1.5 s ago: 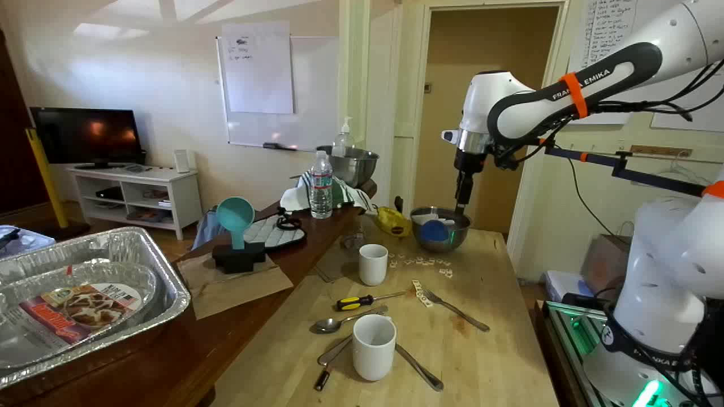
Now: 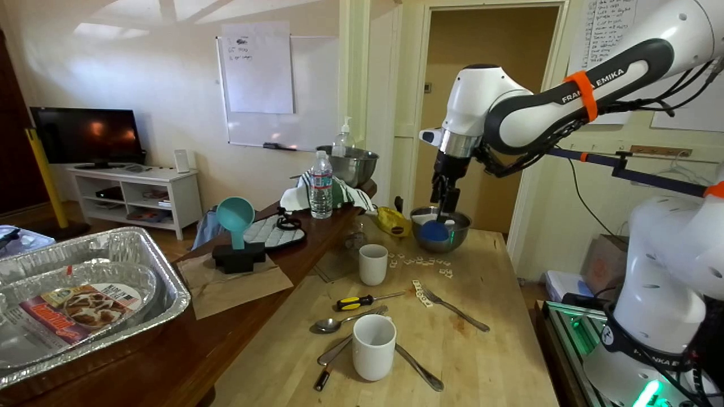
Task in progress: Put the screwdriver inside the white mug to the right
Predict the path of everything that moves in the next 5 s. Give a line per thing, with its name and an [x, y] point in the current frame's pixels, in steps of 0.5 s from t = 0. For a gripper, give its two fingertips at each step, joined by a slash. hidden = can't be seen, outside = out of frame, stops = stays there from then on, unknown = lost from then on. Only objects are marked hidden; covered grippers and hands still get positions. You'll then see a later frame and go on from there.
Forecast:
gripper: [433, 203]/[439, 222] [411, 231]/[426, 251] [411, 260]/[430, 280] [410, 261]/[429, 281] [403, 269]/[419, 290] [398, 280]/[412, 298] [393, 288]/[403, 301] [390, 293]/[395, 300] [388, 295]/[392, 301] stops

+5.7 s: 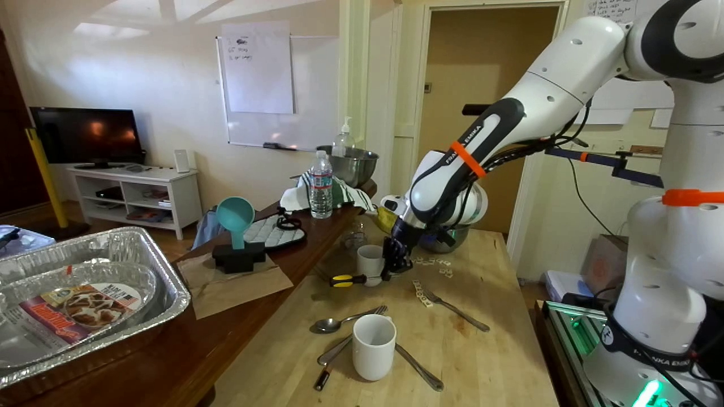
yellow and black screwdriver: [356, 279] [375, 255] [393, 232] [396, 229] [395, 229] [394, 230] [389, 234] [384, 238] [383, 241] [381, 244] [380, 248]
gripper: [383, 278]/[384, 280] [393, 266]/[394, 268] [423, 229]/[424, 230] [426, 195]/[427, 196] [415, 208]/[417, 209] [413, 208]/[415, 209] [409, 209]/[411, 210] [401, 214]/[403, 215] [395, 218]/[397, 220] [392, 223]/[394, 224] [390, 223]/[393, 224]

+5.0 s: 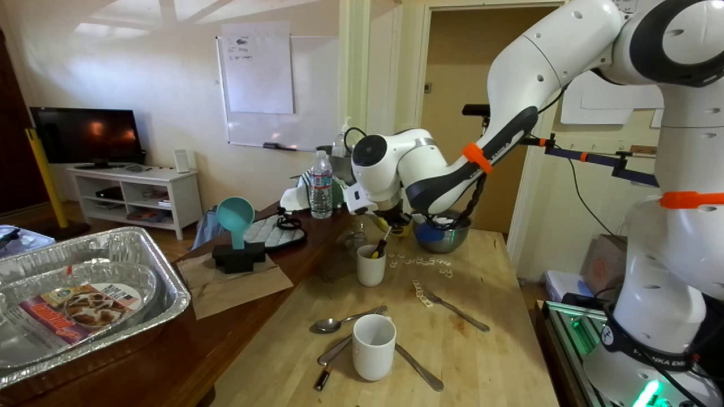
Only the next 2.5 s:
gripper: [390, 223]/[393, 224] [386, 225]/[389, 225] [382, 230]/[385, 231] [382, 232]/[384, 232] [377, 231]/[390, 235] [366, 226]/[394, 236]

